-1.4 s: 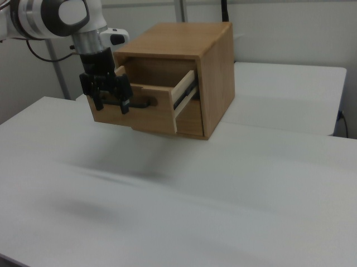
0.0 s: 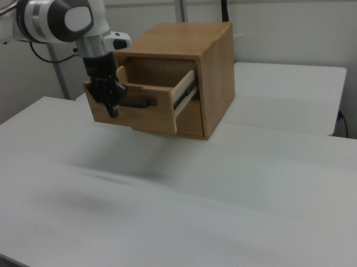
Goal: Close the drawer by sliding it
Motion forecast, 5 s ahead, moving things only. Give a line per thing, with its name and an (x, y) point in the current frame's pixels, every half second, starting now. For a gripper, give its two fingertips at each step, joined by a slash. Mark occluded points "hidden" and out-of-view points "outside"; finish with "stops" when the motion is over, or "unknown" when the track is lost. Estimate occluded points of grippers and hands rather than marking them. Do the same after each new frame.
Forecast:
wooden drawer with black handle: (144, 97) (144, 97) (144, 97) (148, 92) (152, 87) (157, 81) (158, 79) stops
gripper: (117, 117)/(113, 116) (118, 124)/(118, 124) (122, 126)/(122, 126) (128, 124)/(128, 124) (139, 108)/(139, 108) (153, 93)/(153, 93) (158, 83)/(157, 83) (157, 91)/(157, 91) (134, 109)/(134, 109) (116, 108)/(116, 108) (119, 113)/(109, 112)

